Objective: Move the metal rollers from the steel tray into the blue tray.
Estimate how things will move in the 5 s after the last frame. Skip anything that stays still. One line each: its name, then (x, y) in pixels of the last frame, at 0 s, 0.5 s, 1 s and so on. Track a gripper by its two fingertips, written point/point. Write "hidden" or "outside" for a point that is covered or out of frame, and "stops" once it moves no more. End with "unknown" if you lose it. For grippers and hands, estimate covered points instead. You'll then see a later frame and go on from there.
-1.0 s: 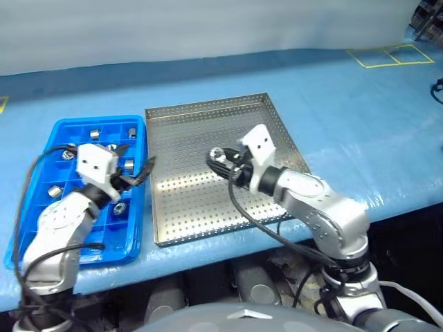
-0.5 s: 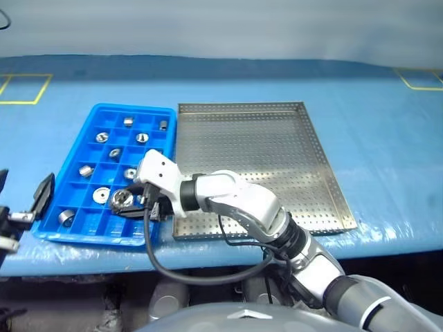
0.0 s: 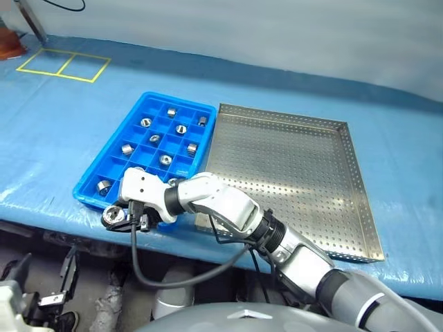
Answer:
silver metal roller: (113, 215) (126, 183) (158, 168) (169, 181) (161, 189) (149, 194) (142, 198) hidden hidden (95, 239) (94, 239)
left gripper: (30, 253)/(75, 246) (69, 234)/(109, 229) (88, 212)/(126, 213) (91, 205)/(128, 207) (90, 205)/(127, 207) (90, 207)/(126, 208) (89, 206)/(126, 207) (117, 178)/(150, 185) (166, 148)/(193, 161) (181, 134)/(206, 149) (182, 133)/(207, 147)
right gripper: (105, 225)/(113, 206) (119, 193)/(128, 176) (151, 176)/(160, 161) (163, 189)/(171, 174) (155, 197)/(163, 182) (143, 201)/(152, 186) (134, 204)/(146, 185) (162, 167)/(180, 145) (224, 143)/(245, 125) (258, 149)/(281, 136) (262, 152)/(285, 140)

